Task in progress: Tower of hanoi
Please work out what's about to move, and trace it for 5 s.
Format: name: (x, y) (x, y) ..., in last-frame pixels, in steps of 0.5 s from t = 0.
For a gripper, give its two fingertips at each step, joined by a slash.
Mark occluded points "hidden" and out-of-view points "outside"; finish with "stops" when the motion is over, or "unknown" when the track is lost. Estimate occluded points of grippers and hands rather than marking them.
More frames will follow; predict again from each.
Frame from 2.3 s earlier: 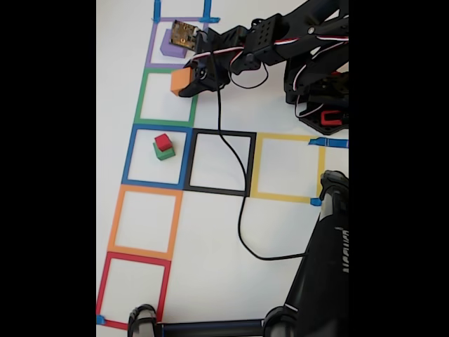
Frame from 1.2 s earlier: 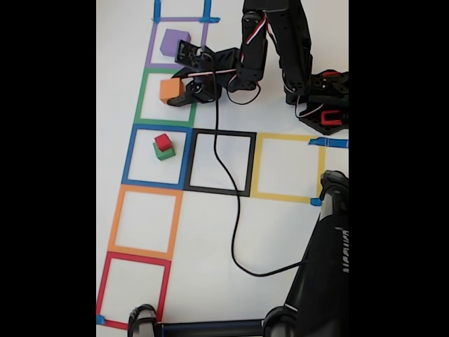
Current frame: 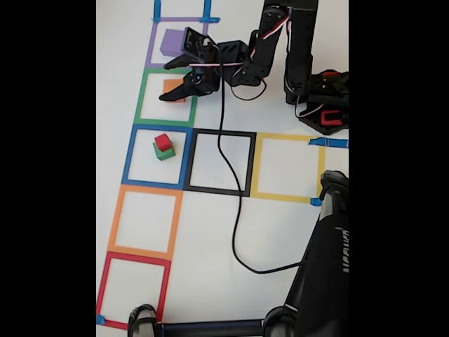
black robot gripper: (164, 67)/(159, 98) (161, 53)/(158, 69) (172, 34)/(171, 44) (191, 29)/(192, 39) (189, 57)/(191, 75) (174, 85)/(178, 116) (162, 98)/(168, 133) (164, 102)/(170, 138) (157, 111)/(164, 147) (151, 120)/(160, 155) (154, 125)/(163, 158)

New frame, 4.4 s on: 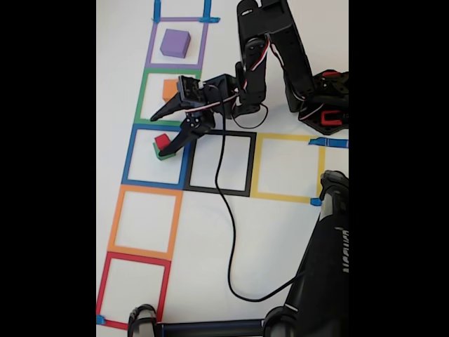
small red cube: (163, 143) (163, 143) (163, 143) (163, 142) (163, 140) (158, 125) (149, 93) (139, 60) (140, 34) (157, 17) (171, 6)
black robot gripper: (151, 119)/(159, 154) (154, 124)/(162, 157) (156, 128)/(165, 160) (158, 132)/(166, 161) (158, 132)/(163, 152) (155, 118)/(157, 134) (146, 86)/(147, 103) (138, 53)/(137, 72) (141, 28)/(138, 46) (159, 12)/(154, 26) (174, 2)/(167, 13)

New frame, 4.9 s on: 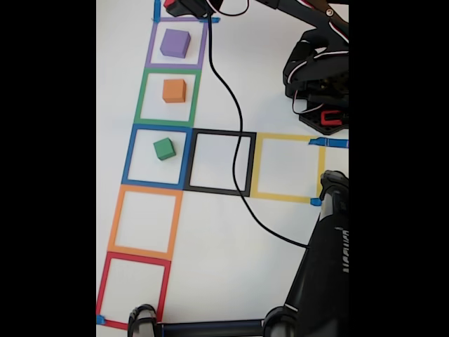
small red cube: (171, 3) (172, 17) (174, 31) (173, 33) (172, 34) (174, 38) stops
black robot gripper: (173, 0)/(167, 11) (175, 12)/(168, 24) (176, 24)/(168, 37) (175, 25)/(167, 39) (173, 27)/(166, 40) (173, 28)/(165, 44) (169, 21)/(164, 33) (168, 17)/(165, 27) (176, 24)/(176, 34) (192, 39)/(195, 50) (198, 78)/(204, 97)

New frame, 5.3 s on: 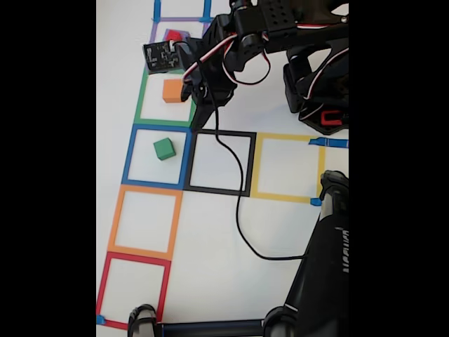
black robot gripper: (182, 100)/(192, 131) (163, 110)/(172, 145) (165, 113)/(174, 149) (163, 117)/(173, 154) (159, 127)/(171, 165) (157, 130)/(170, 168) (157, 132)/(168, 167) (158, 134)/(167, 165) (159, 137)/(165, 164) (161, 138)/(166, 161) (163, 138)/(168, 159)

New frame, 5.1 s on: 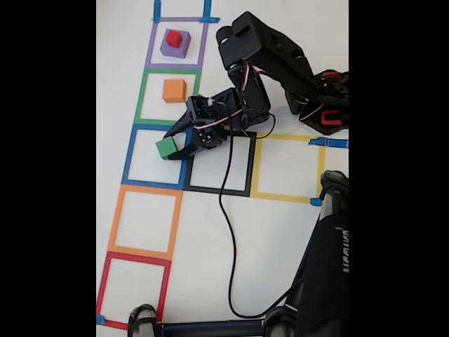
green cube: (167, 148) (151, 130) (145, 96) (156, 45) (181, 47) (175, 71) (166, 77) (169, 78) (171, 80) stops
black robot gripper: (163, 138)/(168, 158) (148, 119)/(151, 140) (145, 83)/(147, 108) (158, 32)/(158, 61) (184, 35)/(180, 61) (177, 60)/(173, 82) (168, 66)/(163, 87) (170, 67)/(165, 88) (173, 69)/(168, 90) (174, 71)/(170, 93) (173, 72)/(169, 96)

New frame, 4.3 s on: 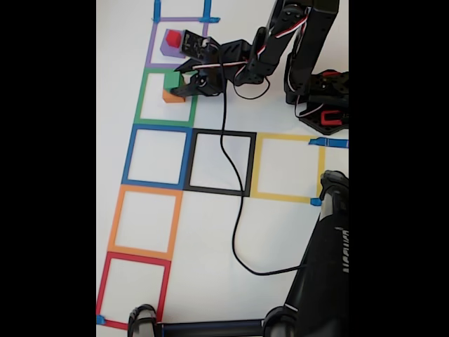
black robot gripper: (175, 71)/(170, 91) (174, 71)/(169, 95) (173, 72)/(169, 98) (169, 72)/(165, 100) (158, 53)/(156, 62) (182, 11)/(182, 20) (193, 5)/(190, 14) (204, 0)/(198, 8) (176, 4)/(161, 37) (175, 7)/(157, 42) (179, 17)/(162, 51)

